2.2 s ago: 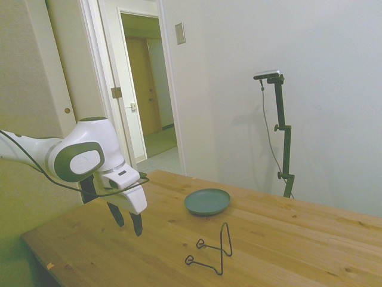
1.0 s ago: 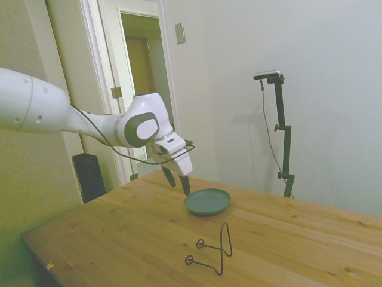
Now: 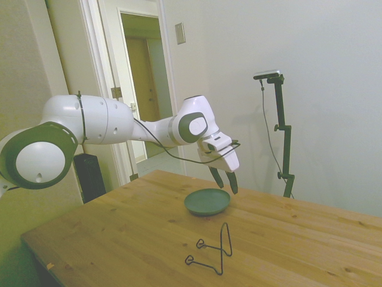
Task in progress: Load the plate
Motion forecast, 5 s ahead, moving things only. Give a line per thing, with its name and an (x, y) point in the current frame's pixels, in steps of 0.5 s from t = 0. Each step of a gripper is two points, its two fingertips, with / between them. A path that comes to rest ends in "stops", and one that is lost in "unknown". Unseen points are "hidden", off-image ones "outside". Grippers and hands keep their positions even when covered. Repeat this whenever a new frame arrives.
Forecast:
green plate: (207, 202) (207, 202) (207, 202) (207, 202) (207, 202) (207, 202) (207, 202) (207, 202) (206, 202) (204, 200) (201, 195)
gripper: (234, 190)/(222, 185) (235, 203)/(221, 197) (230, 206)/(217, 198) (233, 214)/(219, 204) (228, 213)/(214, 204) (229, 214)/(216, 203) (227, 215)/(214, 203) (224, 214)/(214, 205) (220, 212)/(217, 209) (219, 208)/(219, 208) (215, 197)/(215, 197)

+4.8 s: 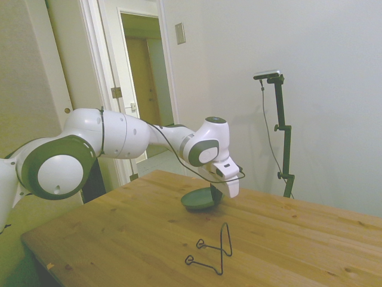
green plate: (202, 199) (199, 189) (193, 172) (185, 170) (177, 169) (173, 180) (175, 182) (186, 196) (198, 214) (202, 224) (202, 227)
gripper: (217, 202)/(217, 202) (210, 188)/(210, 188) (204, 167)/(204, 167) (196, 153)/(196, 153) (188, 150)/(188, 150) (183, 163)/(183, 163) (187, 161)/(187, 161) (206, 167)/(206, 167) (209, 185)/(209, 185) (210, 196)/(210, 196) (210, 198)/(210, 198)

